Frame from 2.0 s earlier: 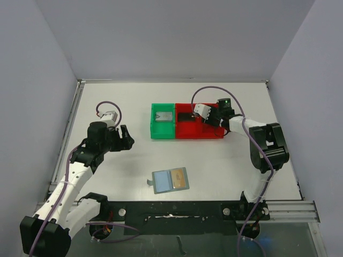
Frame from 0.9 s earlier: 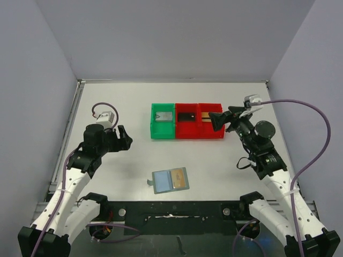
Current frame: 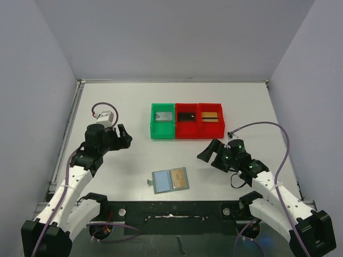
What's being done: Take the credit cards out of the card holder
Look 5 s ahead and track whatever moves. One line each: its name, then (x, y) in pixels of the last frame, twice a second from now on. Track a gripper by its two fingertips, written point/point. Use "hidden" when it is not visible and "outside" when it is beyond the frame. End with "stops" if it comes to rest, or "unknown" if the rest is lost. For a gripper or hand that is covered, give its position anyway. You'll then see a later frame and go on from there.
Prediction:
robot's left gripper: (119, 139)/(131, 138) (156, 154)/(164, 155) (167, 172)/(173, 171) (170, 176)/(174, 175) (170, 180)/(174, 179) (169, 180)/(172, 179) (169, 180)/(172, 180) (169, 181)/(169, 181) (168, 181)/(168, 181) (166, 182)/(169, 180) (169, 181)/(171, 180)
robot's right gripper: (198, 156)/(210, 164) (184, 167)/(191, 169) (181, 170)/(186, 171) (182, 174)/(184, 175) (182, 175)/(183, 176) (181, 177)/(183, 177) (180, 178)/(181, 179) stops

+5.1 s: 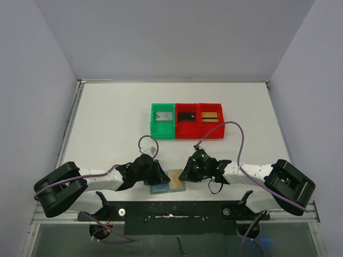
robot's right gripper: (179, 178)/(180, 179) (180, 178)/(182, 178) (181, 178)/(182, 179) (177, 172)/(180, 173) (174, 178)/(176, 178) (174, 178)/(176, 178) (177, 178)/(179, 179) (179, 177)/(181, 178) (172, 178)/(174, 179) stops

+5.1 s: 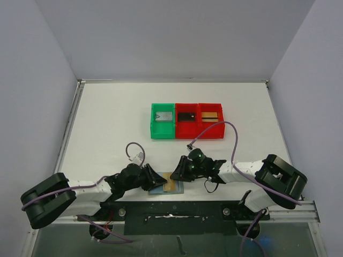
gold credit card: (169, 182) (169, 182) (163, 180) (159, 178) (159, 173) (161, 167) (162, 163) (163, 160) (163, 162) (162, 164) (162, 165)
robot's left gripper: (165, 183)/(167, 181) (166, 182)/(166, 182) (160, 182)/(160, 182) (156, 179)/(156, 179) (155, 175)/(155, 175) (158, 169)/(158, 169) (160, 164)/(160, 164) (161, 161)/(161, 161) (161, 163)/(161, 163) (159, 165)/(159, 165) (159, 166)/(159, 166)
robot's right gripper: (171, 178)/(173, 178) (172, 178)/(174, 178) (172, 176)/(175, 177) (166, 173)/(168, 174) (173, 166)/(180, 167) (192, 149)/(204, 148) (193, 146)/(209, 145) (202, 127)/(215, 130) (196, 122)/(206, 124) (198, 126)/(204, 127) (197, 127)/(200, 127)

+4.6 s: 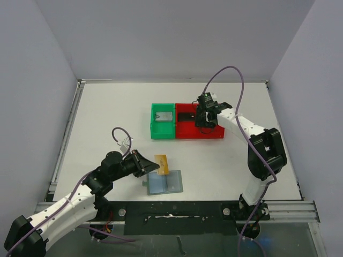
gold credit card: (162, 164) (162, 165) (162, 165) (164, 161) (167, 156) (168, 154) (169, 154) (175, 149) (191, 140) (204, 128) (199, 126)
green and red three-bin tray: (187, 122) (184, 124) (180, 127) stops
robot's left gripper: (159, 166)/(159, 166) (159, 166)/(159, 166) (160, 166)/(160, 166) (162, 163)/(162, 163) (164, 157)/(164, 157) (164, 156)/(164, 156) (165, 157)/(165, 157) (166, 158)/(166, 157) (154, 156)/(161, 154) (137, 153)/(148, 152) (119, 145)/(131, 142)
robot's right gripper: (198, 126)/(204, 126) (196, 128)/(199, 128) (189, 135)/(194, 135) (185, 129)/(197, 130) (178, 147)/(186, 145) (173, 151)/(175, 149) (172, 154)/(172, 154) (172, 156)/(172, 156) (193, 137)/(193, 137) (210, 133)/(210, 133) (207, 126)/(207, 126)

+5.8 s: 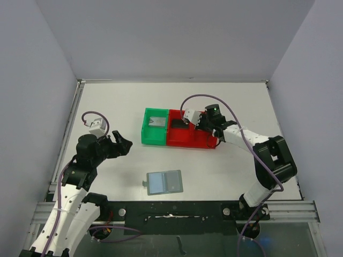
robot's left gripper: (119, 144)/(131, 142) (120, 144)/(132, 143) (120, 144)/(132, 143) (121, 145)/(133, 144) (122, 144)/(134, 144) (124, 145)/(136, 145) (150, 158)/(158, 160) (153, 178)/(159, 177) (149, 180)/(155, 179) (147, 184)/(152, 183) (149, 184)/(151, 184)
robot's right gripper: (204, 122)/(204, 122) (204, 122)/(204, 121) (205, 125)/(206, 121) (205, 127)/(206, 122) (201, 116)/(209, 105) (192, 131)/(209, 133) (185, 155)/(198, 160) (175, 170)/(186, 174) (173, 173)/(181, 175) (173, 177)/(177, 178) (171, 175)/(174, 176)

